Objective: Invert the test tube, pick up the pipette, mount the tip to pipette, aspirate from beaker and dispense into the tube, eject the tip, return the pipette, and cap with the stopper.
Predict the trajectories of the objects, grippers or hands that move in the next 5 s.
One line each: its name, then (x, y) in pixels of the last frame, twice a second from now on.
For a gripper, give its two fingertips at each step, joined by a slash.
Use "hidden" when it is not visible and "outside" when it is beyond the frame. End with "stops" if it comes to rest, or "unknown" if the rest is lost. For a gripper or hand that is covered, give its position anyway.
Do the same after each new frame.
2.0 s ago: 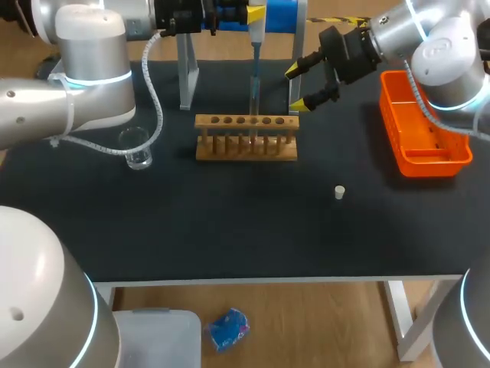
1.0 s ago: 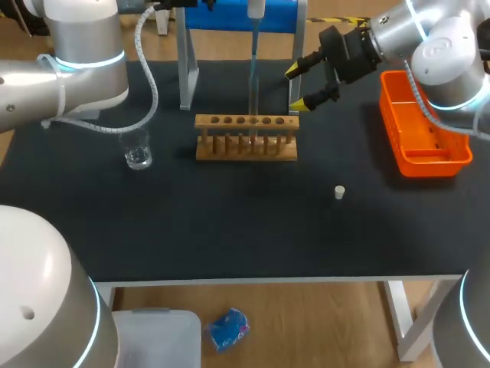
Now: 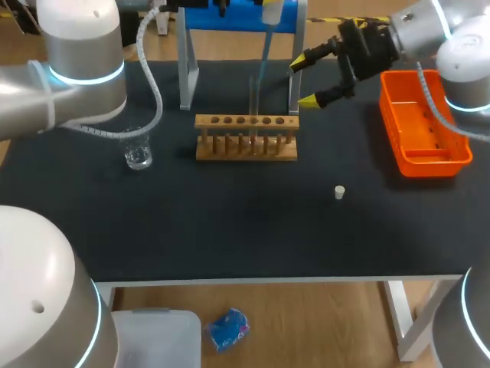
grey and blue pipette: (272, 6) (280, 45) (286, 76) (286, 91) (286, 106) (289, 114) (290, 117) (290, 120) (290, 123) (290, 123) (294, 118)
clear pipette tip: (256, 94) (266, 128) (273, 148) (273, 162) (273, 176) (278, 185) (278, 187) (278, 189) (279, 191) (279, 191) (285, 188)
robot's left gripper: outside (289, 21)/(291, 31) (295, 54)/(297, 65) (294, 64)/(296, 74) (293, 87)/(295, 97) (297, 97)/(299, 107) (296, 101)/(298, 110) (297, 106)/(299, 116) (297, 107)/(300, 116) (296, 107)/(299, 116) (275, 86)/(286, 113)
robot's right gripper: (296, 104)/(289, 72) (309, 124)/(301, 90) (310, 144)/(305, 108) (310, 146)/(304, 111) (308, 144)/(298, 112) (295, 141)/(283, 108) (283, 138)/(273, 108) (280, 132)/(273, 113) (278, 133)/(273, 117) (277, 132)/(274, 123) (279, 129)/(276, 120)

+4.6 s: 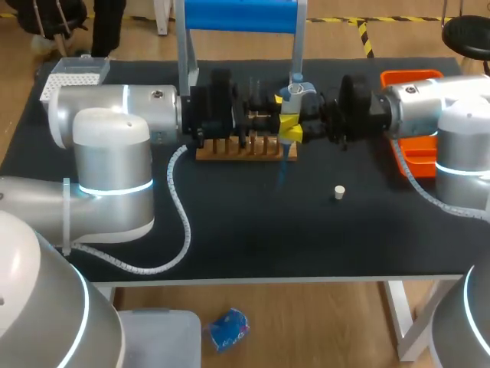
grey and blue pipette: (290, 123) (296, 117) (336, 99) (382, 80) (431, 61) (454, 52) (460, 51) stops
clear pipette tip: (279, 191) (286, 188) (316, 173) (355, 151) (400, 125) (421, 113) (426, 111) stops
robot's left gripper: (296, 107)/(298, 116) (265, 81)/(279, 112) (251, 82)/(267, 113) (259, 64)/(277, 95) (294, 32)/(315, 63) (331, 16)/(351, 46) (351, 11)/(372, 39) (353, 10)/(375, 39) (360, 2)/(383, 31) outside/(429, 11) outside/(461, 5)
robot's right gripper: (277, 131)/(274, 123) (282, 127)/(280, 119) (319, 110)/(317, 101) (368, 83)/(366, 74) (419, 63)/(418, 54) (446, 60)/(446, 52) (448, 56)/(448, 48) stops

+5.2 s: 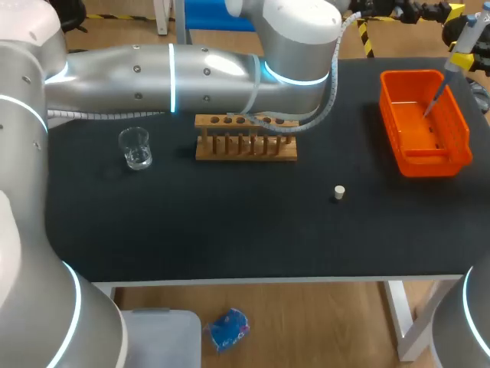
grey and blue pipette: (462, 51) (462, 51) (462, 51) (462, 51) (462, 51) (462, 53) (462, 54) (462, 56) (461, 53) (462, 51) (449, 55)
clear pipette tip: (428, 110) (428, 110) (428, 110) (428, 110) (429, 111) (429, 113) (430, 114) (414, 143) hidden hidden hidden
robot's left gripper: outside/(464, 6) outside/(469, 2) (476, 3)/(476, 3) (478, 7)/(478, 7) (476, 9)/(476, 9) (477, 14)/(477, 14) (476, 18)/(476, 18) (474, 23)/(474, 23) (474, 13)/(474, 13) outside/(470, 0) outside/(451, 23)

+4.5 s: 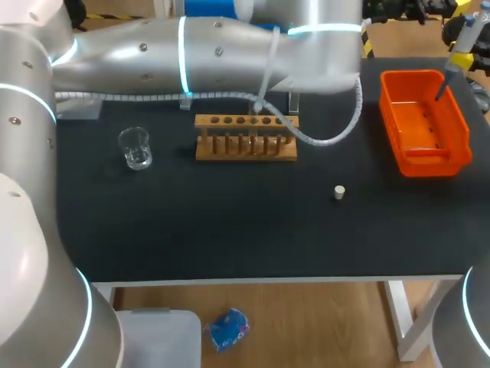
grey and blue pipette: (462, 51) (449, 55) (437, 60) (424, 64) (409, 79) (387, 93) (354, 108) (328, 120) (324, 123) (306, 128) (287, 127)
robot's left gripper: outside/(470, 0) outside/(451, 23) (399, 29)/(421, 59) (381, 50)/(405, 82) (380, 57)/(404, 87) (337, 79)/(359, 109) (302, 90)/(323, 121) (285, 94)/(305, 124) (282, 93)/(301, 125) (279, 100)/(295, 130) (276, 99)/(292, 131)
robot's right gripper: (449, 55)/(447, 47) (449, 55)/(447, 48) (428, 62)/(425, 54) (408, 73)/(405, 65) (407, 76)/(404, 68) (369, 109)/(365, 100) (332, 129)/(328, 120) (315, 133)/(311, 124) (313, 138)/(309, 128) (295, 140)/(290, 130) (274, 141)/(270, 132)

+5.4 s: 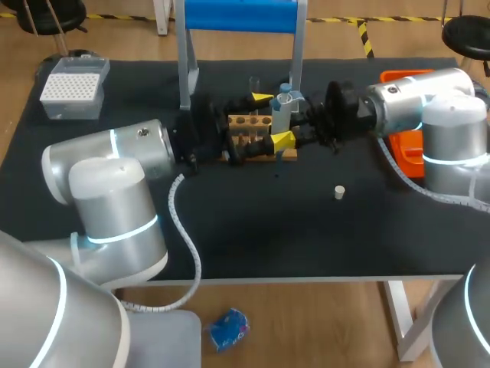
grey and blue pipette: (281, 126) (278, 126) (275, 127) (273, 127) (273, 128) (272, 127) (260, 116) (242, 96) (236, 83) (230, 75) (213, 54)
robot's left gripper: (275, 100)/(290, 132) (274, 105)/(289, 137) (274, 105)/(289, 136) (275, 108)/(286, 131) (277, 114)/(283, 127) (278, 115)/(282, 124) (264, 103)/(269, 112) (240, 77)/(246, 84) (238, 66)/(245, 72) (224, 57)/(232, 62) (208, 38)/(217, 42)
robot's right gripper: (270, 140)/(266, 132) (267, 142)/(263, 133) (263, 142)/(259, 133) (262, 143)/(258, 134) (262, 143)/(258, 134) (263, 144)/(258, 134) (287, 157)/(273, 127) (325, 147)/(316, 116) (332, 141)/(328, 109) (331, 125)/(332, 97) (309, 98)/(319, 75)

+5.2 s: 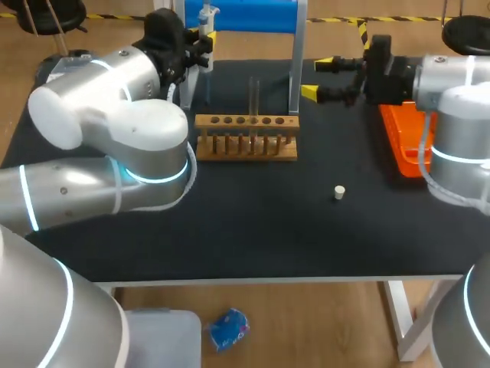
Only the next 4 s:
grey and blue pipette: (206, 46) (202, 34) (200, 29) (198, 25) (198, 24) (199, 23) stops
robot's left gripper: (204, 30)/(213, 34) (199, 19)/(208, 21) (195, 14)/(205, 16) stops
robot's right gripper: (299, 88)/(311, 66) (279, 69)/(294, 51) (260, 51)/(276, 35) (246, 41)/(263, 26) (241, 37)/(259, 22) stops

